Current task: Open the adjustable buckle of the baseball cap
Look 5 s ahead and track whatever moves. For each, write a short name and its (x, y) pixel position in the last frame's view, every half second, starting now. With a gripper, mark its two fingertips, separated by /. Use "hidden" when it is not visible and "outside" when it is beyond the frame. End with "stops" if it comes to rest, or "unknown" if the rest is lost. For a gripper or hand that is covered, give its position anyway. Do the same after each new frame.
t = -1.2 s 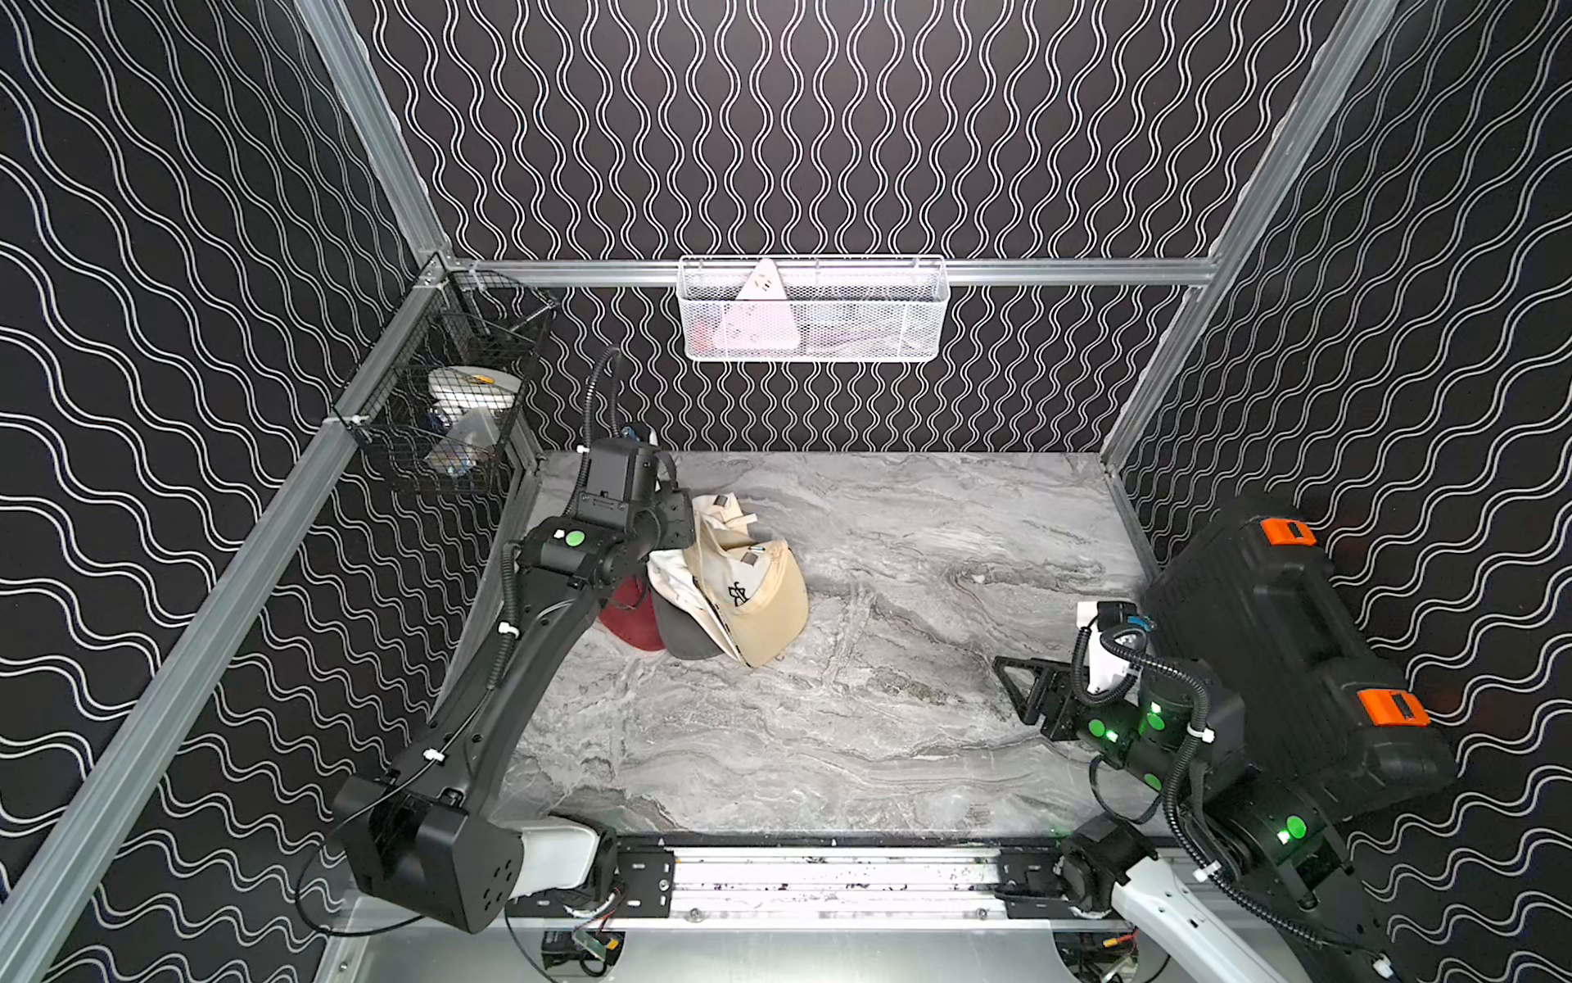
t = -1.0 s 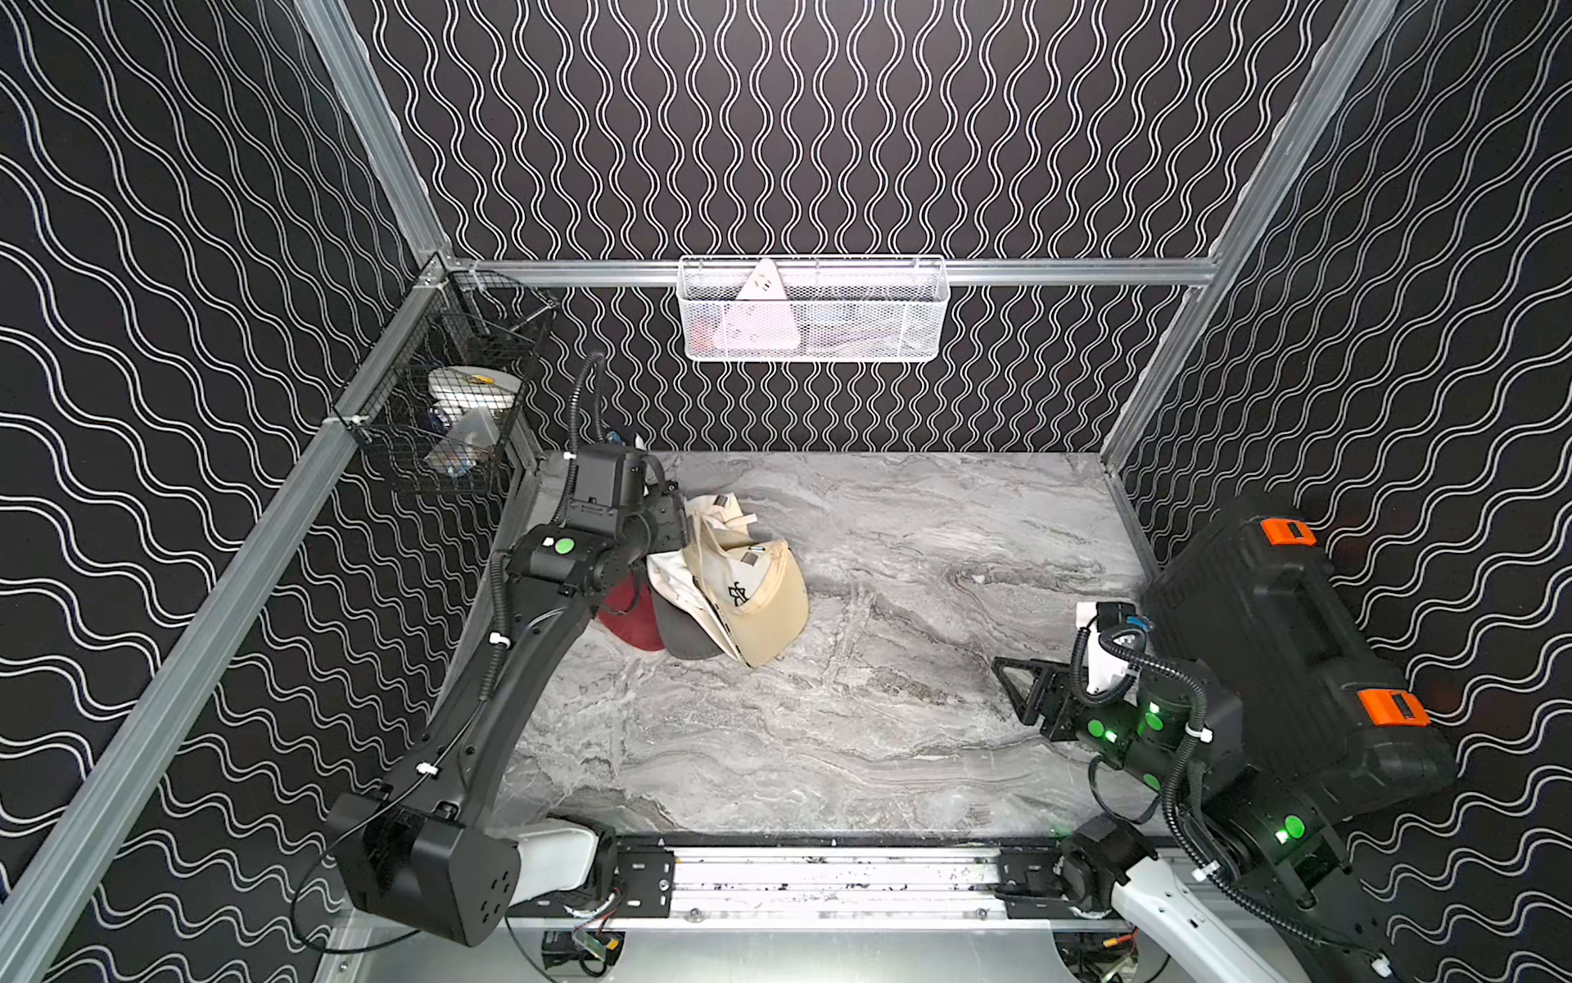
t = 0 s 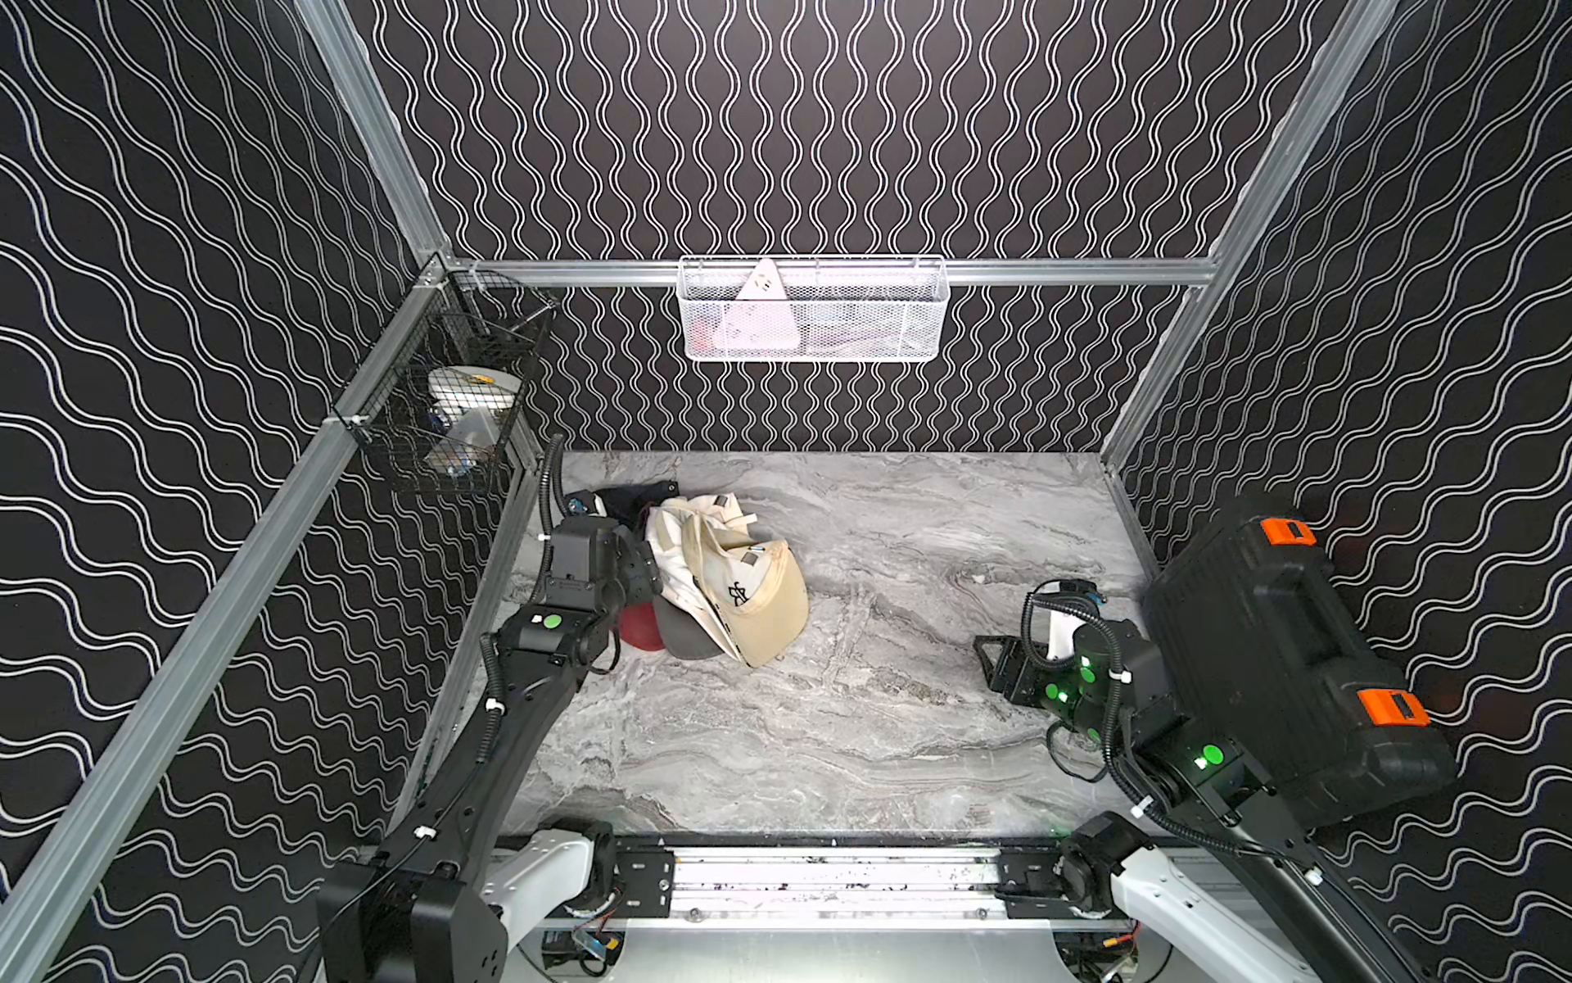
robot's left gripper: (596, 568)/(647, 555) (584, 588)/(650, 576) (592, 592)/(657, 583) (601, 603)/(665, 597) (605, 608)/(668, 605) (609, 617)/(671, 616) (620, 634)/(681, 636) (632, 638)/(691, 644) (634, 624)/(692, 629) (632, 613)/(690, 620) (632, 609)/(689, 614)
robot's right gripper: (977, 641)/(1015, 649) (1001, 631)/(1048, 641) (1011, 628)/(1065, 638) (1003, 636)/(1071, 644) (1004, 638)/(1074, 647) (1011, 648)/(1080, 659) (1005, 651)/(1073, 659) (1008, 642)/(1073, 653) (1006, 635)/(1071, 646) (1006, 632)/(1070, 642) (1007, 623)/(1072, 633)

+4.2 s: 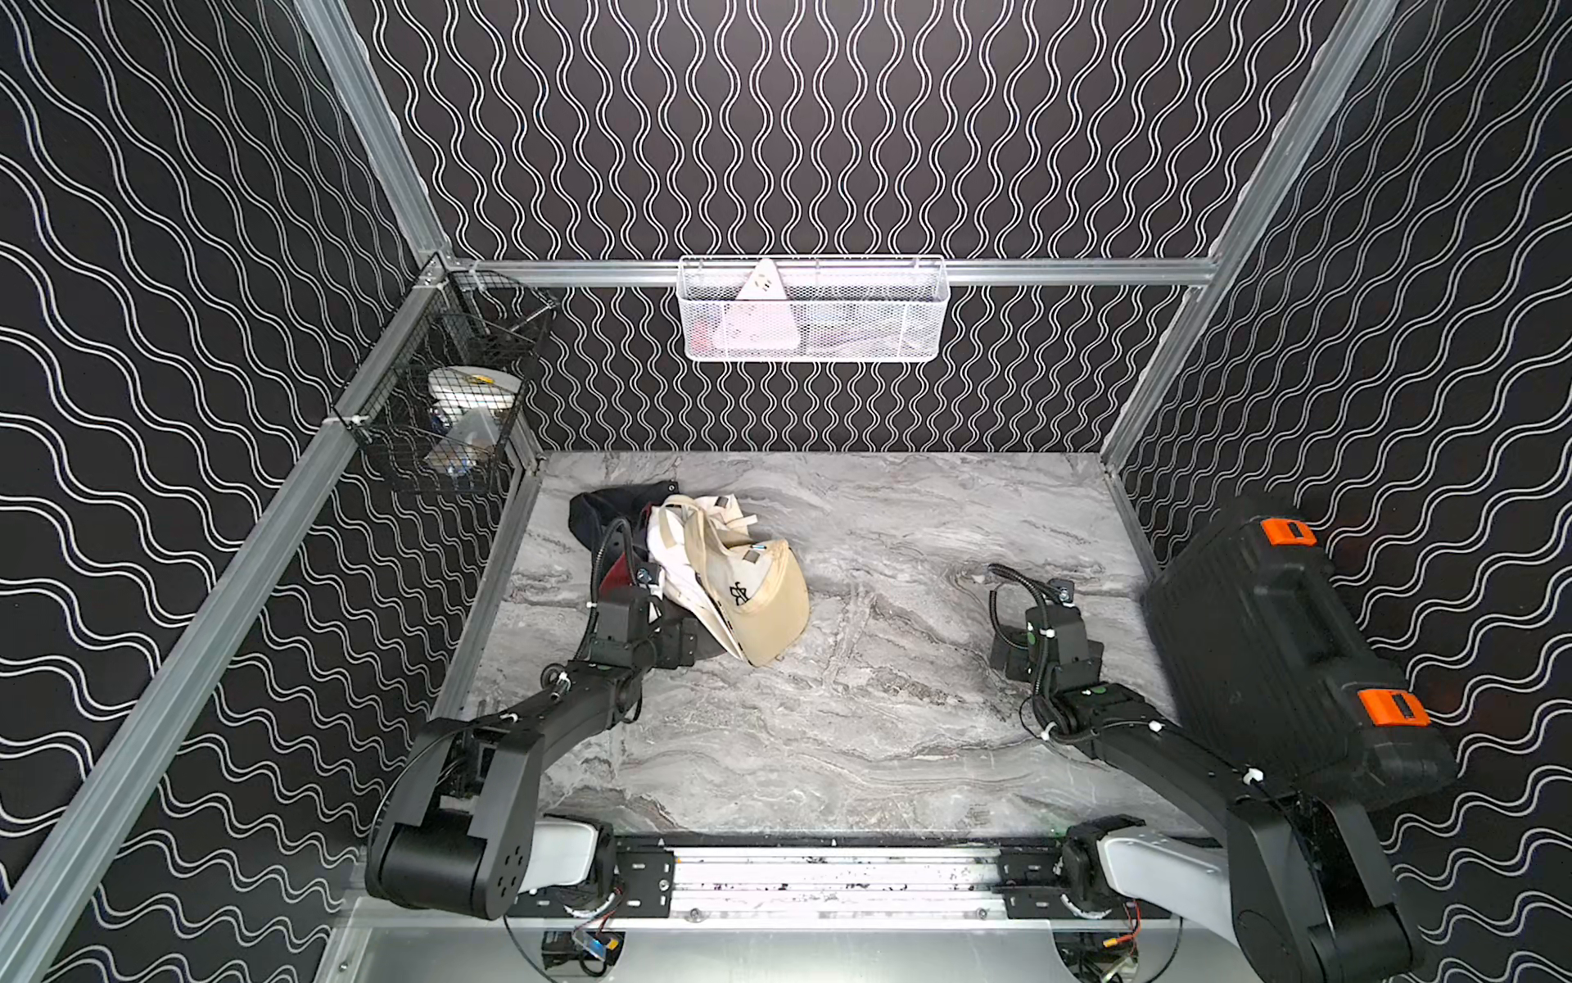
robot's left gripper: (634, 621)/(691, 626) (633, 609)/(690, 615) (632, 609)/(689, 614) (631, 608)/(688, 613) (627, 609)/(685, 613) (627, 603)/(685, 607) (627, 599)/(685, 603) stops
robot's right gripper: (1007, 633)/(1072, 645) (1006, 629)/(1071, 639) (1006, 623)/(1070, 631) (1003, 612)/(1067, 619) (1017, 602)/(1080, 614) (1017, 596)/(1079, 610) (1014, 591)/(1075, 605) stops

